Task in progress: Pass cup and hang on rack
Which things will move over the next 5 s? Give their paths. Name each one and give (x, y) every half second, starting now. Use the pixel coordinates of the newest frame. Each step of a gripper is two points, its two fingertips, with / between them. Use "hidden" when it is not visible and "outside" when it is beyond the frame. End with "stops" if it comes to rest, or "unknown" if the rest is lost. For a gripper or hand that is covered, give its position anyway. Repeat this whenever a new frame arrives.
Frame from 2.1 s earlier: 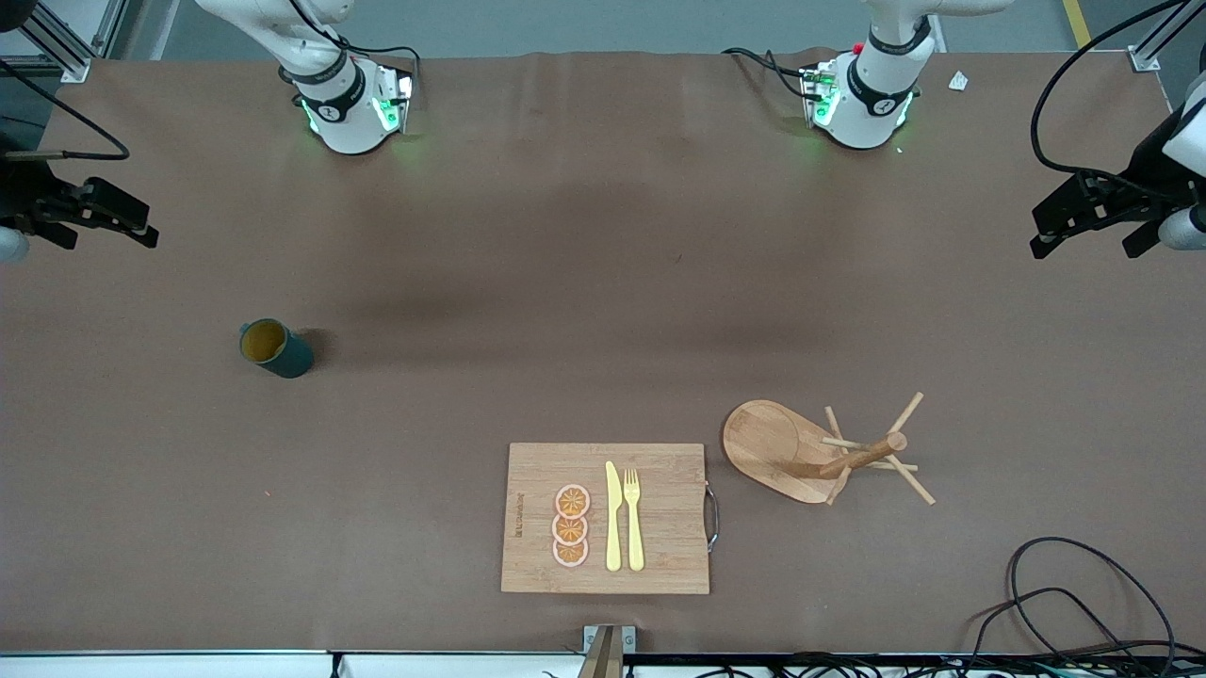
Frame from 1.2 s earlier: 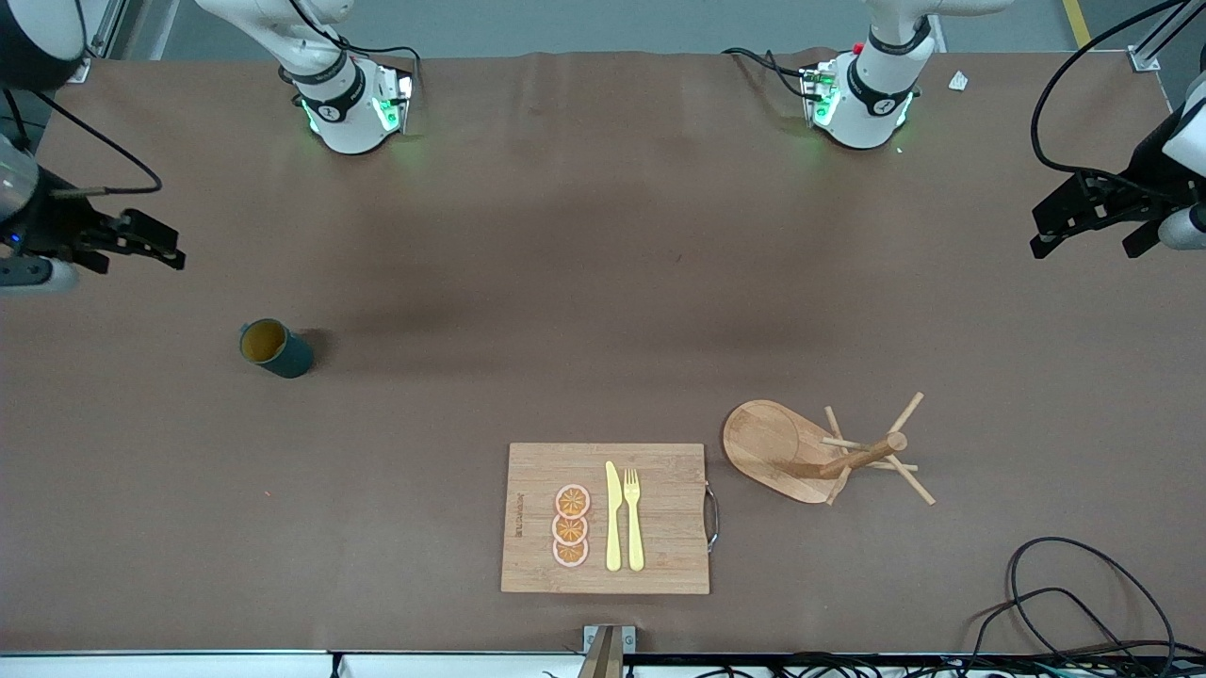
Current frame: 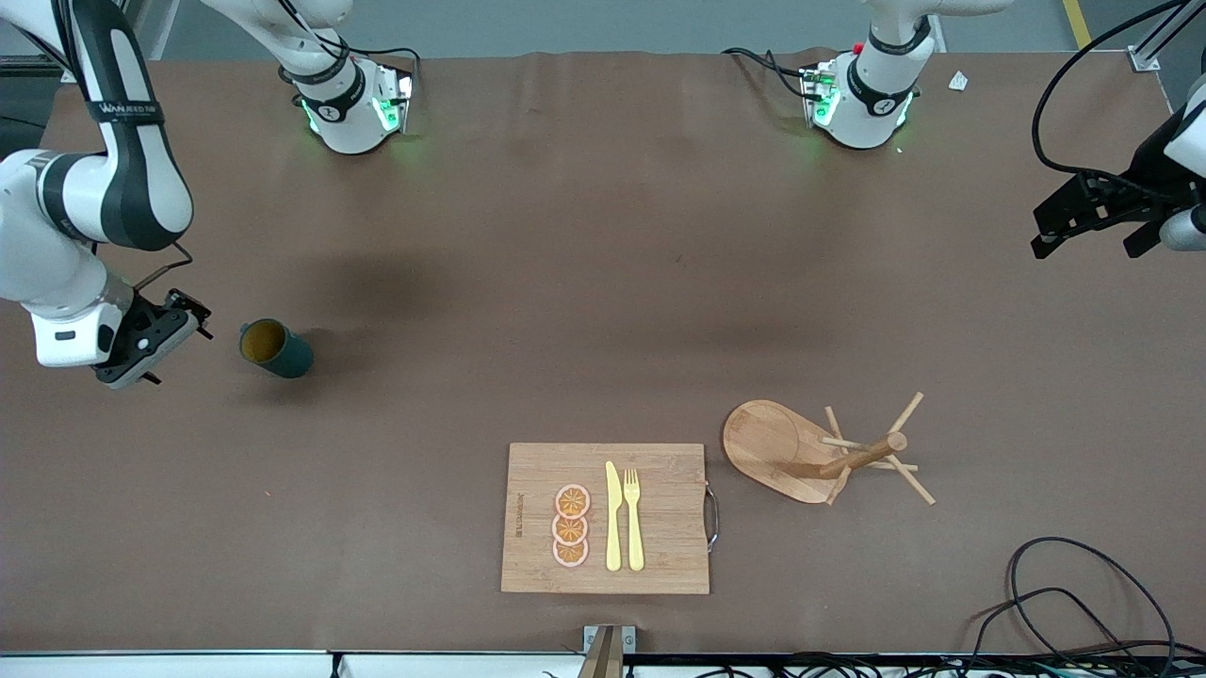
robot's right gripper: (156, 377)/(204, 336) (200, 381)/(241, 340) (212, 384)/(251, 345) (248, 363)/(286, 333) (254, 351)/(293, 329) (256, 344)/(296, 332) (259, 344)/(300, 339) (237, 347)/(283, 344) (246, 340)/(292, 339) (254, 341)/(299, 340) (257, 347)/(300, 347)

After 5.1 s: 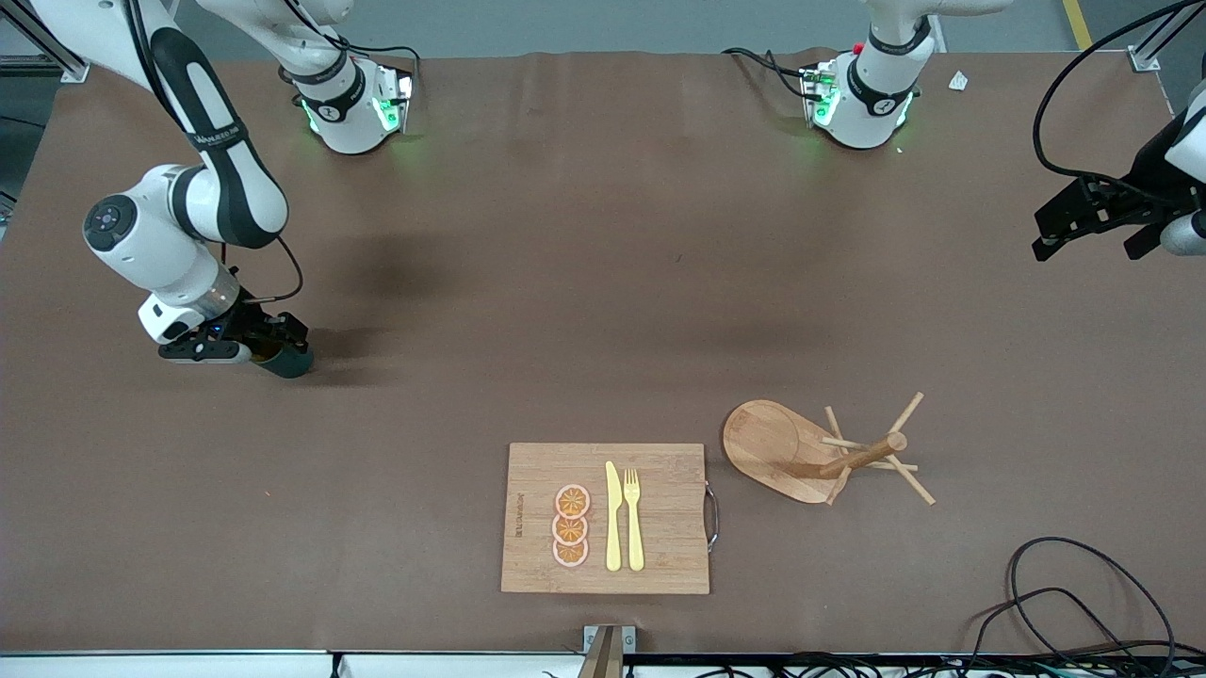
dark teal mug: (275, 348) (275, 348) (275, 352) (295, 344) (365, 309) (470, 283) (556, 289) (624, 294) stops
robot's right gripper: (258, 348)/(301, 348) (271, 353)/(298, 353) (284, 355)/(287, 355) (292, 351)/(294, 351) (370, 308)/(372, 309) (507, 274)/(509, 275) (610, 295)/(613, 297) (630, 306)/(633, 307) (630, 306)/(632, 308) (632, 306)/(634, 307) (632, 288)/(650, 303)

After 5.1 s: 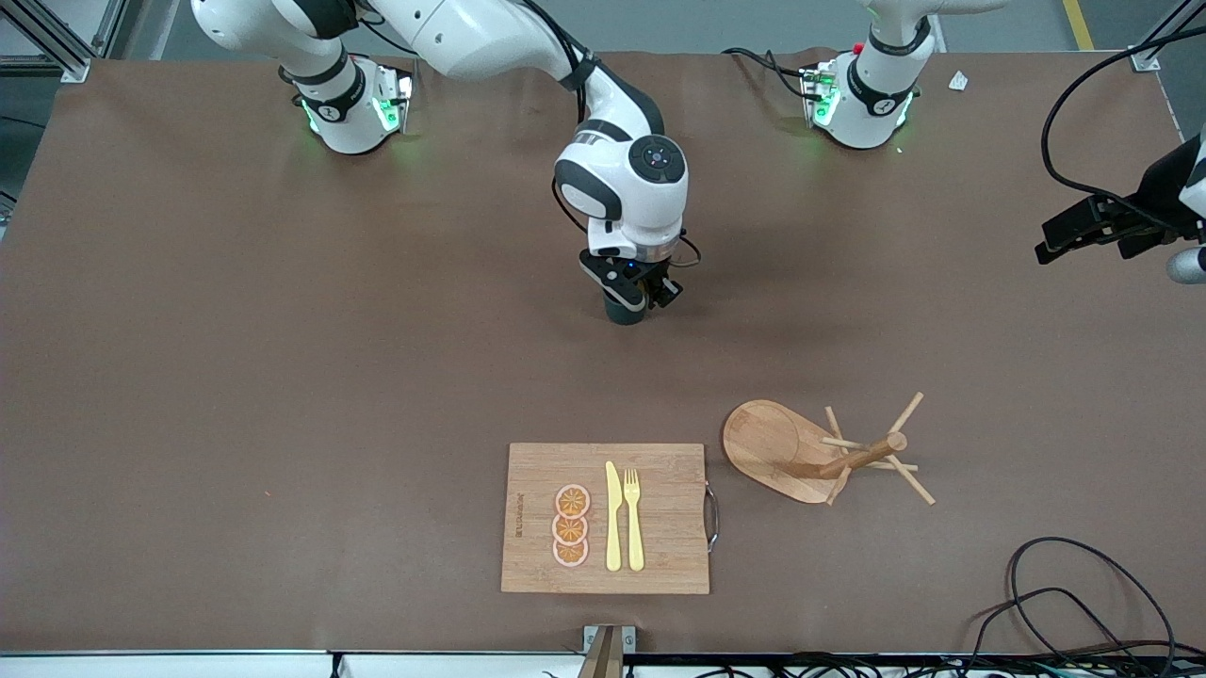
robot's left gripper: (1042, 258)/(1118, 252) (1058, 255)/(1135, 246) (1012, 244)/(1085, 228) (892, 230)/(964, 206) (778, 242)/(843, 207) (666, 254)/(718, 216) (611, 276)/(655, 242) (588, 284)/(628, 256) (588, 300)/(626, 273) (590, 303)/(624, 278) (593, 298)/(604, 290)
robot's right gripper: (632, 287)/(651, 304) (627, 282)/(659, 310) (541, 285)/(591, 316) (367, 324)/(430, 344) (210, 353)/(279, 357) (121, 328)/(192, 325) (49, 287)/(129, 283) (30, 283)/(107, 282) stops

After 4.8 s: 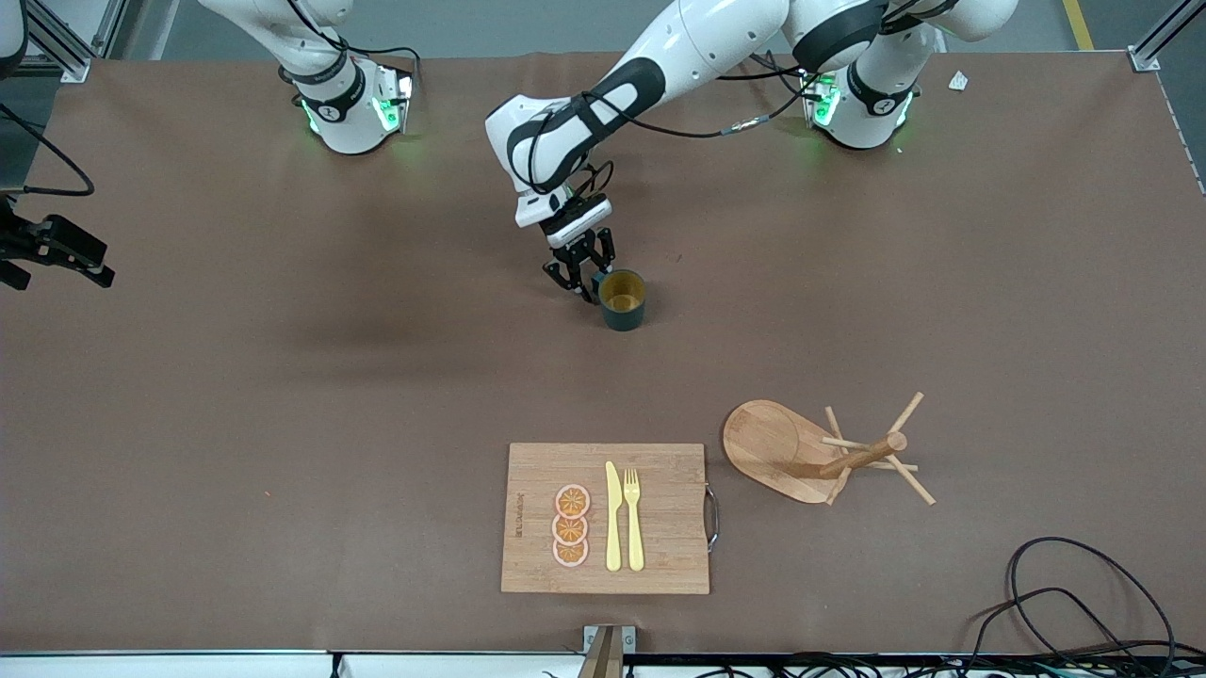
dark teal mug: (620, 299) (620, 298) (624, 306) (642, 322) (692, 347) (727, 362) (746, 381) (751, 393) (771, 410) (796, 424) (808, 428)
robot's left gripper: (589, 300)/(610, 285) (595, 297)/(603, 291) (590, 310)/(598, 303) (593, 311)/(601, 302) (639, 324)/(646, 313) (695, 336)/(701, 323) (725, 351)/(729, 338) (734, 364)/(738, 352) (760, 386)/(763, 374) (789, 398)/(791, 387) (818, 404)/(818, 394)
robot's right gripper: (30, 283)/(108, 281) (28, 283)/(107, 280) (26, 283)/(105, 280) (22, 283)/(100, 280) (22, 283)/(100, 280) (22, 283)/(100, 280) (22, 283)/(100, 280) (22, 283)/(101, 280) (23, 283)/(102, 280) (66, 273)/(146, 266) (69, 271)/(150, 264)

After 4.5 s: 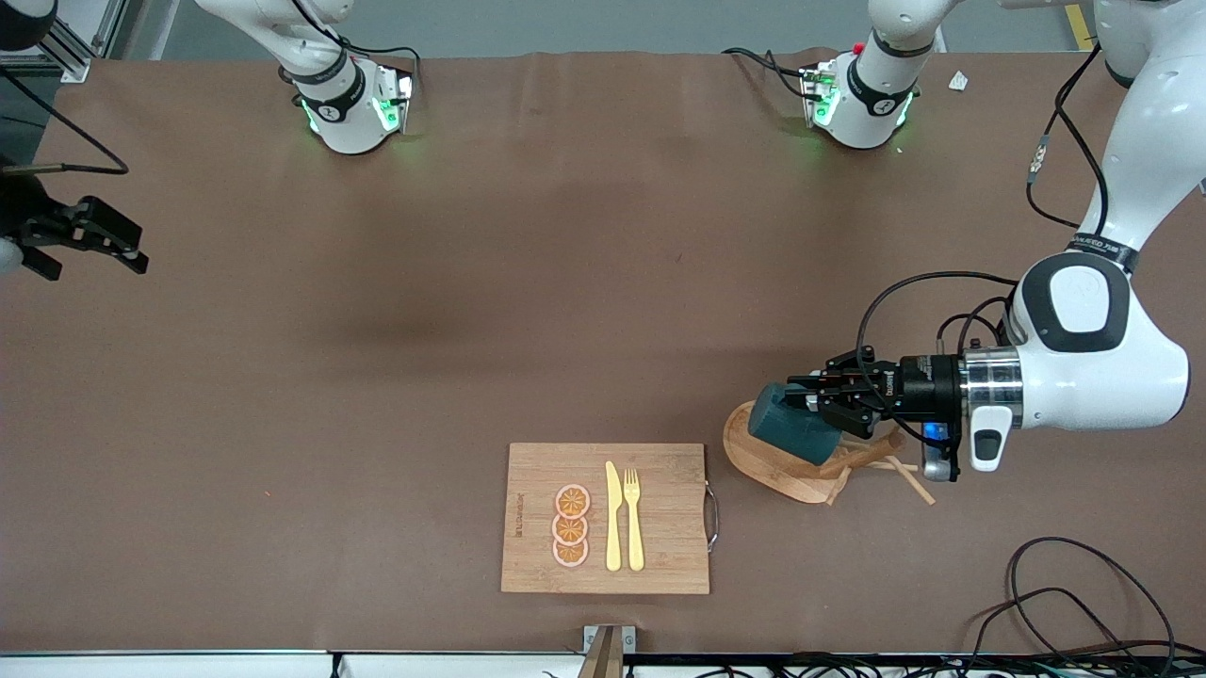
dark teal mug: (795, 424) (808, 428) (820, 431) (825, 437) stops
robot's left gripper: (788, 398)/(790, 387) (817, 405)/(818, 394) (827, 406)/(827, 396) (829, 405)/(828, 395) (854, 423)/(846, 386) (904, 408)/(893, 363) (912, 355)/(941, 328) (912, 339)/(965, 330) (929, 327)/(999, 325) (1004, 296)/(1086, 296) (1028, 249)/(1114, 246)

